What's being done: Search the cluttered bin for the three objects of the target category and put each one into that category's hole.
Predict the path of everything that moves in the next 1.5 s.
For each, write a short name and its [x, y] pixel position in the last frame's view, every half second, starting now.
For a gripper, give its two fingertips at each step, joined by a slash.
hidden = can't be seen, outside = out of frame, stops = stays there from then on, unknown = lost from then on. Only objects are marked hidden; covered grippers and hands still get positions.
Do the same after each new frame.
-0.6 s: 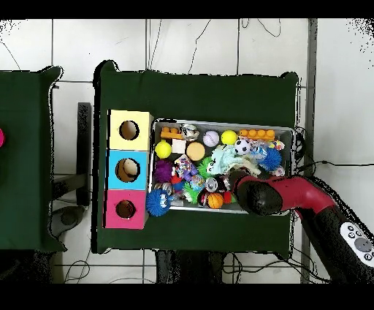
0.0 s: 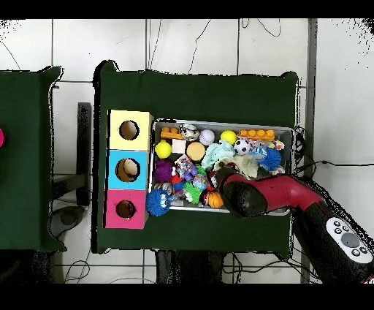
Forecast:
gripper: [210, 167]/[219, 162] [203, 161]/[213, 156] [203, 157]/[213, 151] [205, 154]/[216, 149]

